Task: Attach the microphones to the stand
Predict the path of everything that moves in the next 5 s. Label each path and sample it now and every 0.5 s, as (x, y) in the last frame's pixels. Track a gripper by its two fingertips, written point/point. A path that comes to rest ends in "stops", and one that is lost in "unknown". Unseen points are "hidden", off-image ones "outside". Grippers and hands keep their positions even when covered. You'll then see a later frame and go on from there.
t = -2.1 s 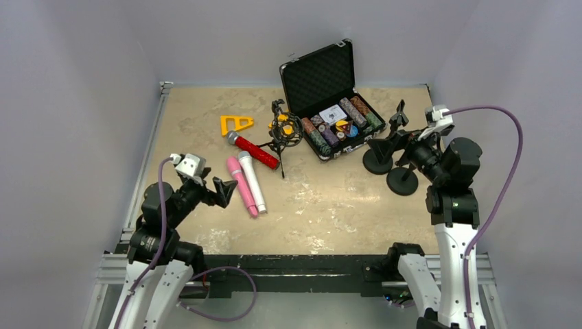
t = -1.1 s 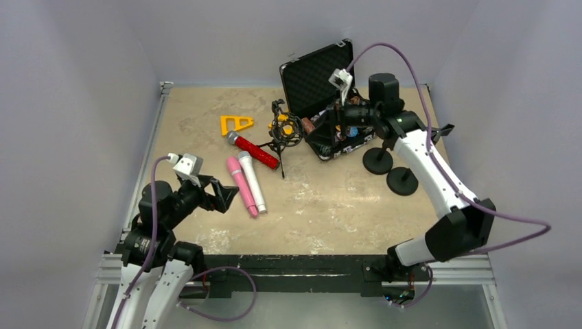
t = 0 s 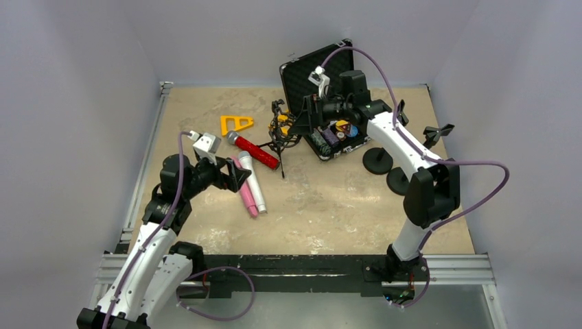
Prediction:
black tripod stand with shock mount: (282, 136) (283, 136) (286, 137) (296, 141) (306, 148) (318, 155) stops
robot's left gripper: (228, 160)/(250, 171) (233, 161)/(253, 172) (239, 162)/(257, 178) (246, 158)/(262, 174) (264, 149)/(277, 168) (286, 152)/(298, 169) (308, 140)/(319, 155) (318, 141)/(320, 143) (310, 146)/(311, 148) stops
robot's right gripper: (288, 133)/(299, 127) (288, 129)/(296, 125) (297, 128)/(300, 126) (308, 129)/(310, 128) (315, 141)/(317, 139) (321, 148)/(323, 147) (324, 145)/(326, 144) (327, 144)/(328, 143) (328, 146)/(329, 146) (328, 145)/(329, 146) (332, 141)/(333, 142)

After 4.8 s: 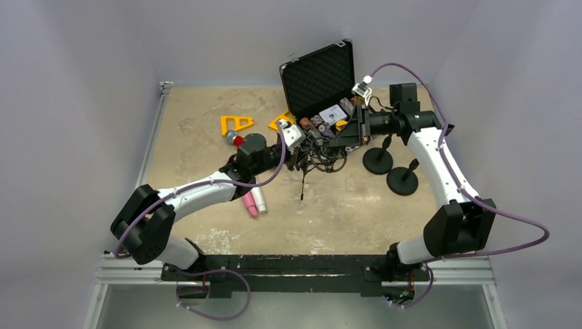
robot's left gripper: (310, 145)/(311, 147) (315, 142)/(316, 144) (315, 142)/(316, 144) (309, 143)/(315, 150) (291, 139)/(306, 154) (242, 154)/(266, 164) (226, 184)/(252, 184) (229, 182)/(254, 179) (237, 141)/(259, 134) (233, 152)/(252, 141) (231, 149)/(246, 139)
robot's right gripper: (331, 143)/(331, 144) (336, 134)/(336, 135) (340, 125)/(343, 128) (347, 129)/(356, 123) (350, 161)/(359, 143) (350, 186)/(362, 159) (347, 198)/(357, 174) stops

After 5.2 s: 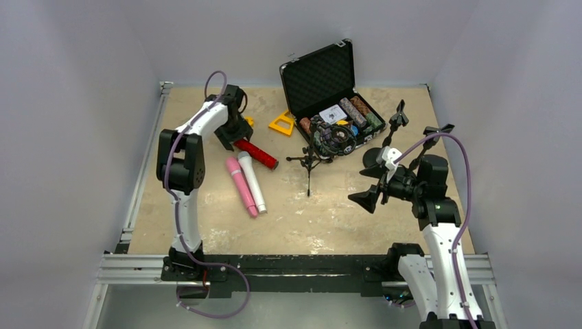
red microphone: (254, 151) (254, 150) (253, 151) (258, 134) (266, 118) (276, 107) (323, 85) (339, 86) (342, 91) (341, 95) (341, 98)
robot's left gripper: (233, 150)/(247, 141) (239, 149)/(251, 140) (244, 148)/(251, 143) (249, 133)/(257, 127) (248, 114)/(257, 113) (272, 101)/(278, 114) (326, 70)/(332, 84) (342, 74)/(348, 85) (344, 80)/(349, 91) (343, 83)/(348, 95) (343, 86)/(348, 98)
robot's right gripper: (349, 195)/(360, 172) (350, 194)/(362, 172) (350, 196)/(361, 173) (349, 198)/(359, 174) (349, 205)/(357, 179) (350, 203)/(357, 177) (351, 188)/(357, 160) (346, 168)/(352, 143) (345, 162)/(352, 138) stops

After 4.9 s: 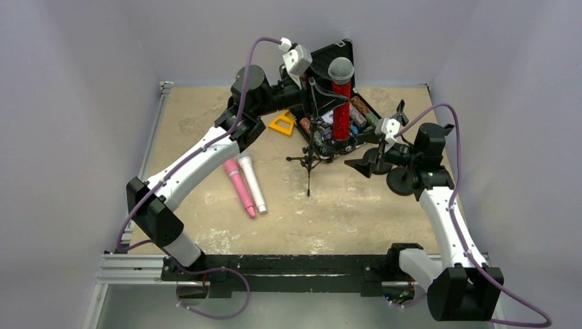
red microphone: (341, 98) (339, 101) (342, 98) (345, 97) (349, 104) (346, 112) (340, 134) stops
robot's left gripper: (343, 86)/(348, 97) (341, 89)/(346, 101) (344, 86)/(349, 97) (346, 86)/(351, 97) (352, 95)/(356, 108) (349, 100)/(353, 114) (341, 127)/(345, 138) (337, 123)/(344, 138) (317, 111)/(331, 132) (289, 131)/(303, 154) (304, 127)/(314, 146)
robot's right gripper: (345, 160)/(353, 138) (339, 163)/(346, 140) (337, 155)/(345, 133) (336, 155)/(344, 133) (335, 156)/(343, 134) (335, 156)/(343, 134) (335, 157)/(343, 135) (336, 161)/(344, 137) (340, 164)/(349, 138) (350, 170)/(360, 144) (350, 186)/(359, 158)

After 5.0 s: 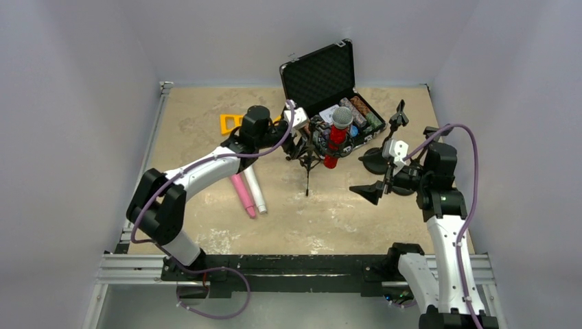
black tripod stand with shock mount: (320, 150) (316, 146) (294, 127) (213, 109) (197, 122) (199, 122) (220, 124) (226, 130) stops
red microphone: (337, 137) (333, 131) (307, 99) (222, 77) (208, 89) (212, 90) (246, 102) (260, 118) stops
robot's left gripper: (304, 126)/(314, 145) (317, 133)/(318, 134) (288, 103)/(289, 104) (195, 99)/(197, 100) (183, 110)/(185, 111) (168, 118)/(186, 117) (181, 122)/(200, 121) (204, 114)/(220, 119) (226, 112)/(239, 118) (232, 112)/(243, 120) (239, 119)/(241, 121)

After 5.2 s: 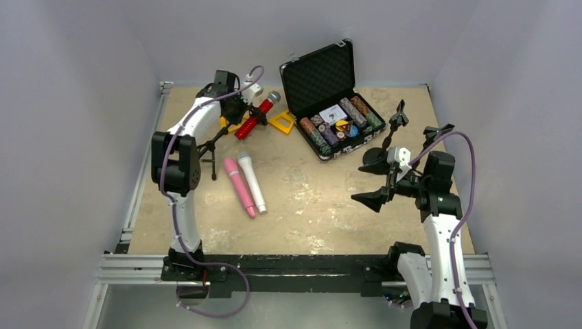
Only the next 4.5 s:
black tripod stand with shock mount: (228, 133) (217, 122) (216, 106) (214, 105) (209, 113) (210, 116) (209, 120) stops
red microphone: (257, 115) (240, 90) (230, 68) (222, 68) (207, 72) (211, 77) (208, 81) (206, 84) stops
robot's left gripper: (238, 119)/(240, 120) (208, 100)/(210, 101) (218, 89)/(219, 90) (213, 93)/(215, 94) (209, 104)/(212, 105) (210, 109)/(212, 110) (208, 116)/(211, 117) (207, 122)/(210, 123) stops

